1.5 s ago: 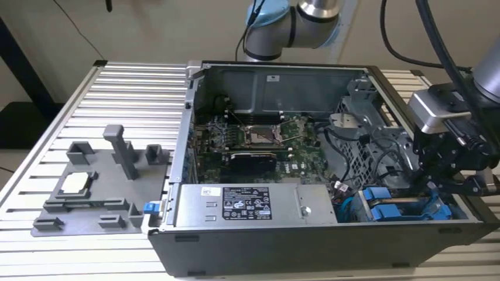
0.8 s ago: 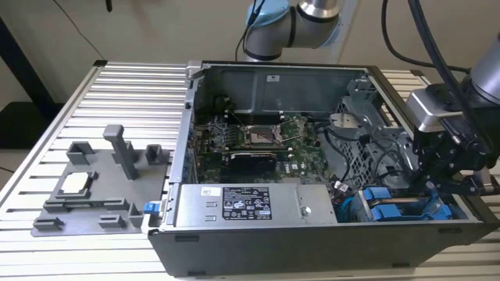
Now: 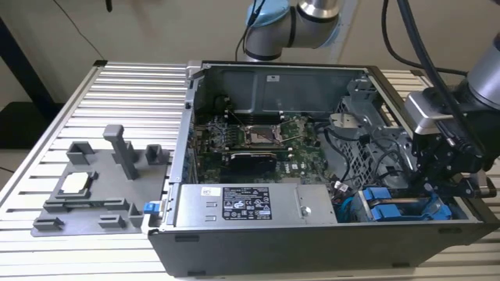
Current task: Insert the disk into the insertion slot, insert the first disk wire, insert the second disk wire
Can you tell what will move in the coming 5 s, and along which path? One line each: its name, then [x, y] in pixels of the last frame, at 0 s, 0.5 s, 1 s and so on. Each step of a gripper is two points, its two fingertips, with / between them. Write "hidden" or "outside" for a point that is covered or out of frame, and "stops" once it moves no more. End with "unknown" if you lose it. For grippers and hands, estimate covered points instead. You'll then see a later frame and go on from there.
gripper: [416, 185]/[419, 190] [416, 186]/[419, 191] [416, 185]/[419, 191] [417, 181]/[423, 191] [420, 177]/[426, 187] [424, 172]/[431, 182] [428, 166]/[434, 176] [429, 160]/[435, 170] [424, 155]/[431, 165] [418, 148]/[425, 157] [412, 141]/[418, 150]

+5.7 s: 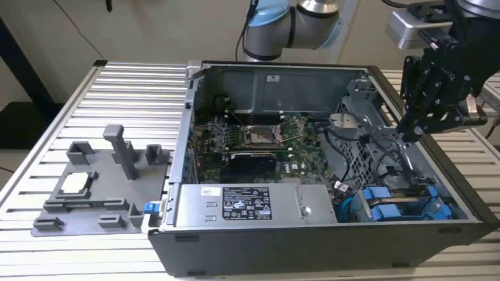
gripper: [404, 131]/[409, 140] [397, 130]/[402, 138] [387, 129]/[392, 138] [376, 127]/[381, 136] [369, 125]/[373, 133] [368, 129]/[373, 137] [368, 131]/[373, 139] [366, 132]/[372, 139] [363, 132]/[368, 139] [362, 134]/[368, 141] [362, 137]/[368, 143]

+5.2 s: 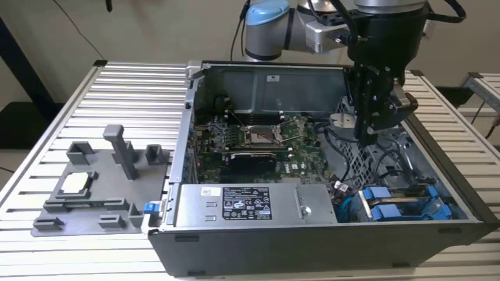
black disk cable with connector: [339, 147] [340, 147] [341, 147] [341, 148] [347, 149] [352, 150] [357, 151] [361, 153] [365, 155] [369, 157] [373, 159]
gripper: [362, 137]/[368, 144] [364, 139]/[368, 143] [364, 140]/[367, 143] [366, 143]/[368, 145] [371, 148]/[373, 151] [379, 155]/[381, 158] [387, 161]/[390, 164] [395, 166]/[398, 169] [404, 171]/[407, 174] [412, 177]/[415, 180] [411, 175]/[414, 179]

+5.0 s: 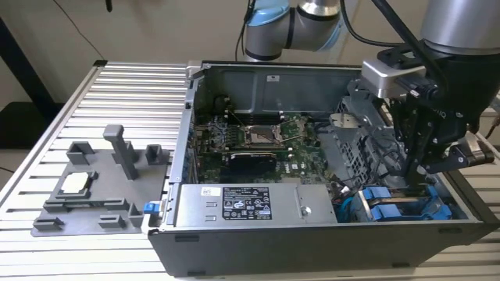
gripper: [411, 175]/[414, 179] [406, 168]/[409, 172] [404, 165]/[407, 168] [404, 166]/[406, 170] [405, 167]/[408, 171] [407, 168]/[410, 172] [407, 168]/[409, 172] [406, 168]/[409, 172] [407, 169]/[409, 173] [409, 169]/[412, 173] [412, 172]/[415, 175]

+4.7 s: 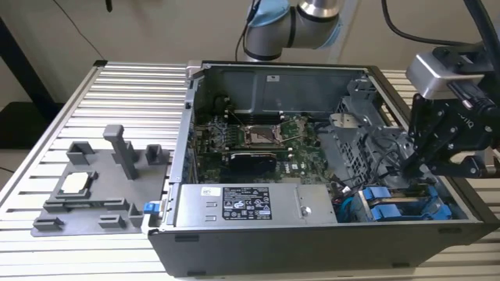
gripper: [411, 170]/[413, 174] [413, 172]/[415, 176] [414, 173]/[416, 177] [414, 175]/[416, 179] [413, 177]/[415, 181] [413, 177]/[415, 181] [412, 178]/[415, 182] [411, 180]/[413, 184] stops

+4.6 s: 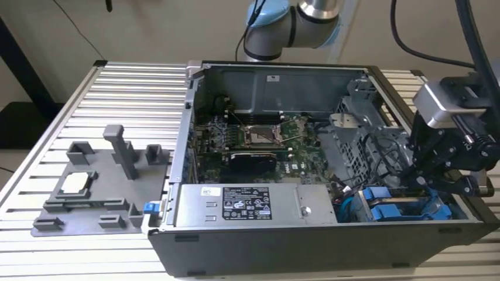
gripper: [408, 179]/[410, 182] [408, 179]/[410, 183] [408, 180]/[410, 184] [408, 181]/[410, 185] [407, 182]/[409, 185] [407, 183]/[409, 186] [407, 183]/[408, 187] [405, 185]/[407, 189] stops

